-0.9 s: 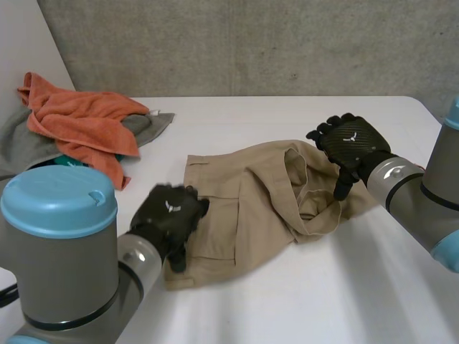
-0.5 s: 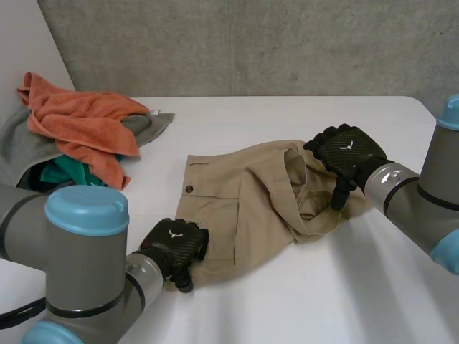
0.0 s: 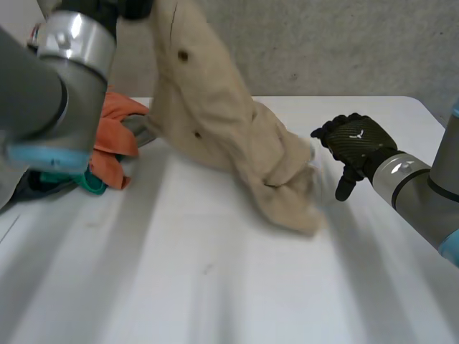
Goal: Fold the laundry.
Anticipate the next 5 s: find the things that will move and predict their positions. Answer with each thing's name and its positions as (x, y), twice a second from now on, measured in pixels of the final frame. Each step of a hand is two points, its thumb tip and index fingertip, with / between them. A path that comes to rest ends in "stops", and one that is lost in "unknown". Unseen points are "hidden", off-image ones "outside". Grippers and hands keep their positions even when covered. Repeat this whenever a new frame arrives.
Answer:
khaki shorts: (227, 123) (267, 188) (260, 192) (257, 186) (225, 190) (209, 183) (212, 173) (238, 167) (225, 146) (213, 121) (231, 175)
left robot hand: (149, 10)/(158, 0) (321, 150)/(359, 67) (219, 244)/(247, 178) (214, 196)/(232, 161) (207, 155)/(224, 101) (180, 214)/(195, 157) (194, 250)/(198, 199) (196, 200)/(196, 168) (147, 120)/(149, 100) outside (158, 69)/(148, 26)
right robot hand: (341, 197)/(313, 135) (374, 175)/(358, 112) (359, 231)/(311, 178) (344, 222)/(319, 196) (311, 223)/(298, 197) (289, 204)/(280, 179) (266, 183)/(256, 153) (294, 161)/(284, 131) (336, 132)/(325, 106) outside (304, 95)/(293, 24)

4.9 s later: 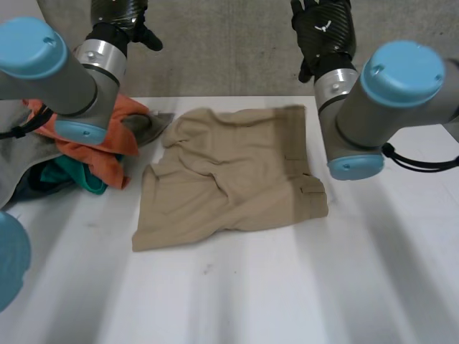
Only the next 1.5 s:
left robot hand: (158, 47)/(146, 4) (155, 157)/(159, 114) (152, 240)/(169, 200) (156, 218)/(169, 193)
right robot hand: (303, 78)/(295, 4) (305, 162)/(288, 106) (307, 223)/(285, 186) (311, 200)/(294, 176)

